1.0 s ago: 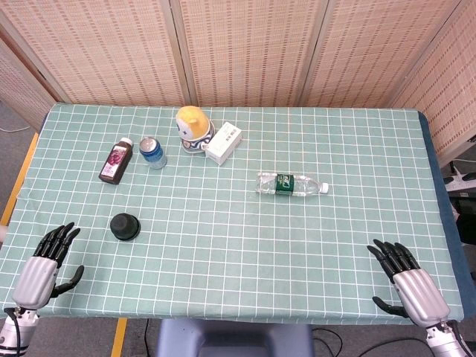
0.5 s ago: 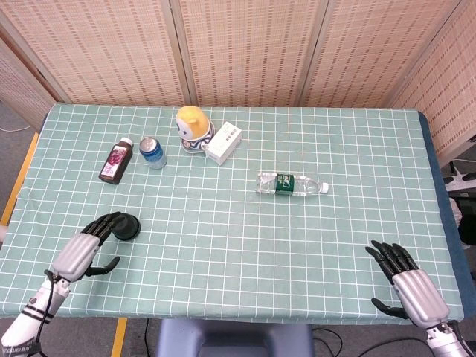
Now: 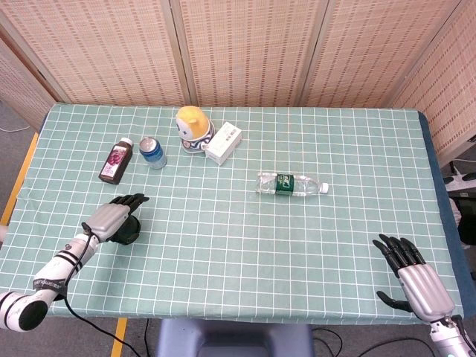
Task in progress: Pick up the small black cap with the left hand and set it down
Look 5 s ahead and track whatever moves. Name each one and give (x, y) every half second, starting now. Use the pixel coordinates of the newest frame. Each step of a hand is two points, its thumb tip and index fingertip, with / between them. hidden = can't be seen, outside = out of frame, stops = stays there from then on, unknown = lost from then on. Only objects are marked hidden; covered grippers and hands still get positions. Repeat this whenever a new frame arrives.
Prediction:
black dice cup cap: (124, 226) (124, 226) (124, 226) (124, 226) (122, 228) (122, 226) (143, 209) (144, 196) (137, 219) (111, 220) (111, 219)
black round base with dice: (127, 228) (127, 228) (127, 228) (127, 229) (125, 230) (126, 228) (152, 210) (156, 196) (145, 220) (115, 223) (115, 220)
left robot hand: (138, 235)/(149, 199) (133, 238)/(146, 204) (124, 242)/(139, 209) (122, 243)/(137, 211) (119, 244)/(134, 217) (120, 243)/(133, 214) (142, 225)/(151, 194) (144, 210)/(151, 179) (136, 233)/(149, 205) (109, 238)/(126, 209) (111, 236)/(124, 205)

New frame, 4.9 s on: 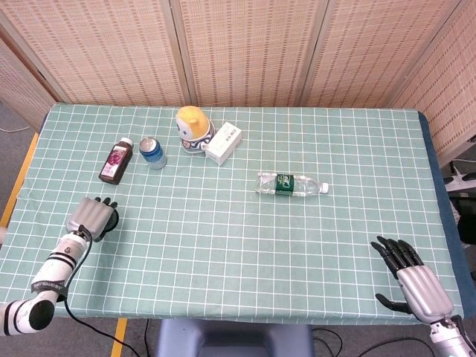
black dice cup cap: (102, 218) (145, 222) (146, 222) (133, 224) (127, 226) (125, 226) (125, 226) (126, 225) (126, 222) (113, 217) (91, 219)
black round base with dice: (106, 219) (150, 225) (151, 225) (137, 226) (129, 227) (128, 228) (128, 227) (129, 227) (131, 227) stops
left robot hand: (102, 236)/(116, 205) (147, 237)/(156, 209) (147, 237)/(158, 209) (133, 239)/(145, 212) (126, 241)/(142, 210) (125, 243)/(146, 206) (122, 241)/(141, 205) (121, 238)/(135, 208) (121, 235)/(133, 207) (106, 231)/(118, 202) (86, 233)/(97, 200)

